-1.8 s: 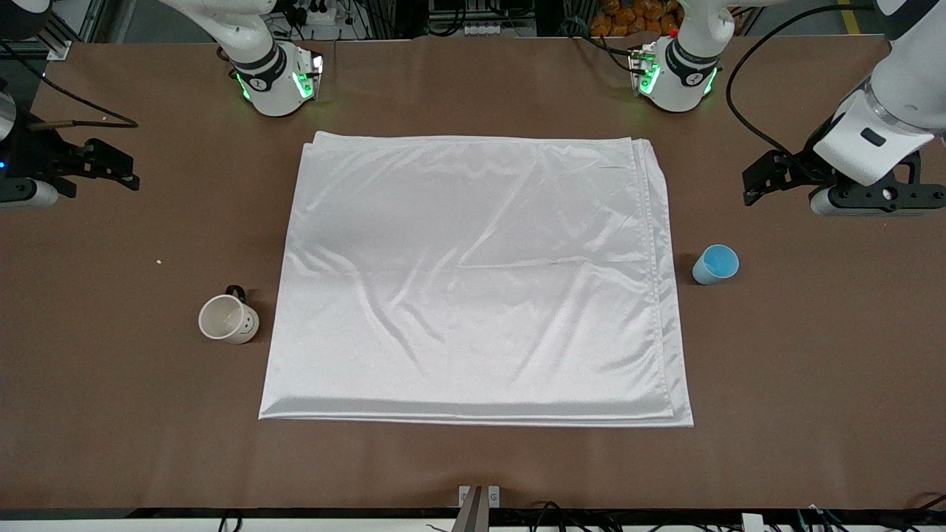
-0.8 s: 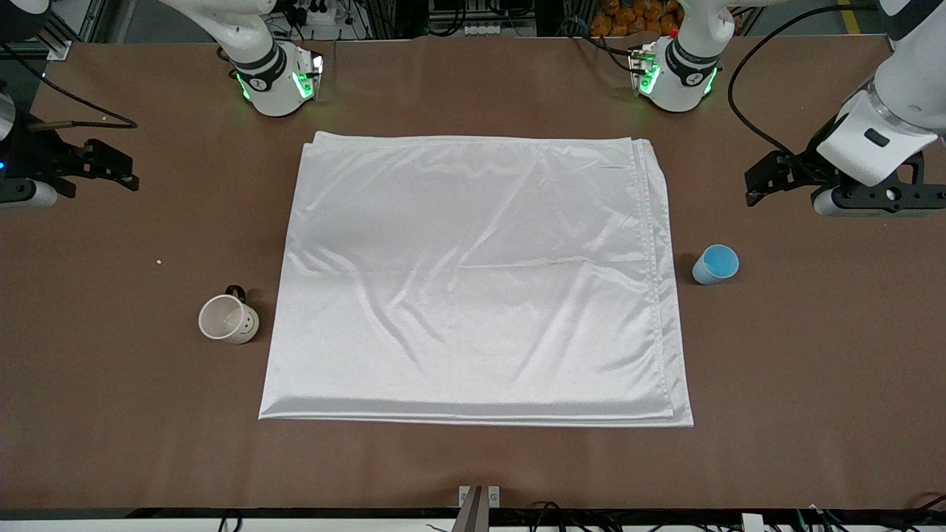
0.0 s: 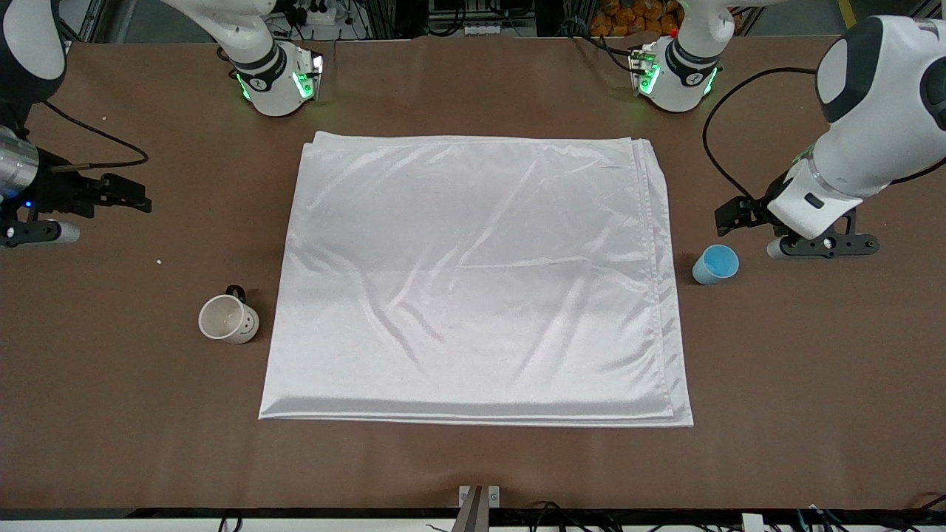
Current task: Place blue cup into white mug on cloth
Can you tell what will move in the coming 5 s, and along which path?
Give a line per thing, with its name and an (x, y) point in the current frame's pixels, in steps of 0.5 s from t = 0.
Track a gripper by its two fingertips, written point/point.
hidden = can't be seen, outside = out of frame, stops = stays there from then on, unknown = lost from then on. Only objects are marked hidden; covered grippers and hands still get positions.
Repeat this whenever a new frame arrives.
white mug: (229, 318) (229, 318) (229, 318) (229, 318) (229, 318) (230, 318) (230, 318) (231, 318) (226, 322) (261, 321) (316, 313)
blue cup: (715, 265) (715, 265) (715, 265) (715, 265) (715, 265) (714, 265) (711, 265) (711, 266) (724, 273) (744, 268) (762, 260)
robot's left gripper: (721, 232)/(773, 232) (700, 240)/(747, 239) (687, 246)/(730, 244) (692, 255)/(732, 252) (685, 259)/(724, 255) (679, 263)/(717, 260) (680, 266)/(705, 264) (694, 269)/(696, 269) (706, 277)/(708, 277) (738, 271)/(740, 271) (747, 256)/(750, 255)
robot's right gripper: (95, 212)/(148, 207) (130, 234)/(178, 229) (175, 257)/(218, 252) (190, 273)/(230, 269) (202, 282)/(239, 278) (210, 287)/(243, 283) (217, 291)/(247, 288) (228, 291)/(236, 290) (224, 293)/(232, 292) (234, 297)/(243, 295) (314, 284)/(322, 283)

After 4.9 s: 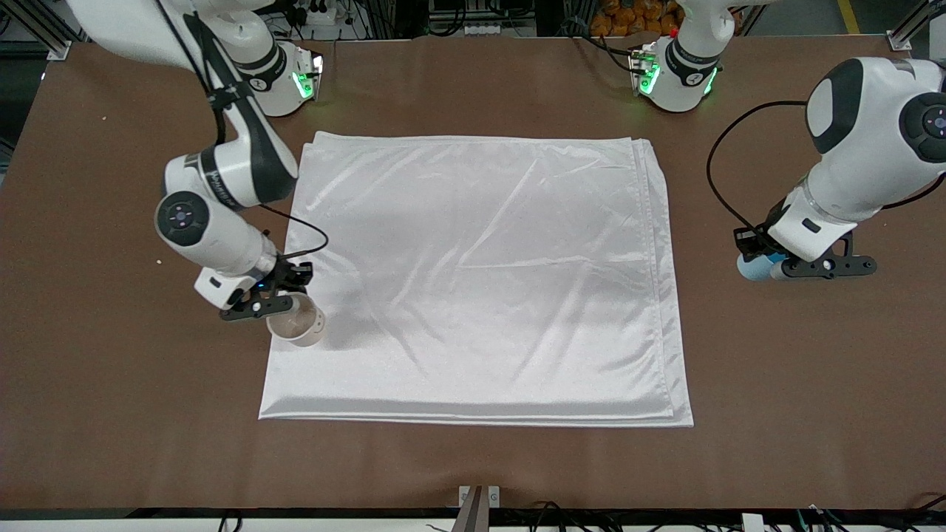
white mug: (297, 319) (393, 287) (464, 266) (476, 265) stops
blue cup: (761, 262) (763, 256) (763, 256) (750, 253) (723, 248) (655, 237) hidden hidden hidden (492, 244) (488, 247)
robot's left gripper: (746, 258)/(749, 258) (747, 251)/(750, 250) (747, 250)/(750, 250) (736, 248)/(739, 248) (711, 244)/(713, 244) (644, 233)/(647, 233) (557, 225)/(559, 224) (515, 231)/(517, 231) (491, 242)/(493, 241) (482, 250)/(484, 249) (470, 252)/(472, 252)
robot's right gripper: (292, 289)/(301, 287) (389, 255)/(397, 254) (458, 237)/(467, 236) (479, 232)/(487, 231) (457, 235)/(489, 232) (397, 214)/(446, 214) (305, 220)/(360, 219) (177, 220)/(235, 218) (126, 224)/(184, 226) (99, 226)/(160, 230) (79, 226)/(139, 228)

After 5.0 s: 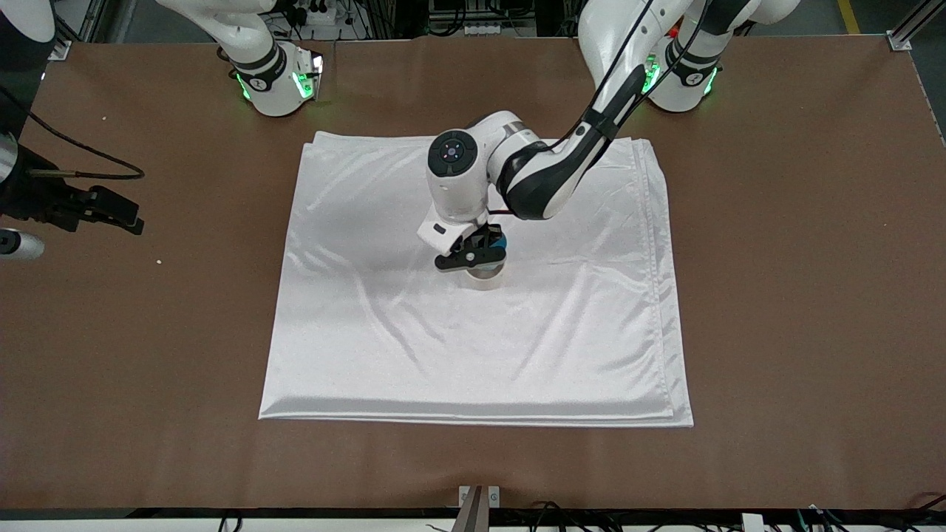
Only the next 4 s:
robot's left gripper: (470, 252)/(472, 252) (469, 256)/(472, 255) (459, 261)/(482, 257) (469, 258)/(513, 248) (541, 240)/(589, 231) (615, 213)/(668, 207) (671, 194)/(729, 192) (705, 197)/(763, 197) (703, 195)/(762, 195)
robot's right gripper: (79, 226)/(139, 228) (86, 225)/(147, 226) (57, 228)/(120, 228) (49, 228)/(113, 228) (43, 230)/(107, 231) (38, 231)/(103, 231) (35, 231)/(99, 232) (38, 219)/(102, 220) (46, 211)/(108, 212)

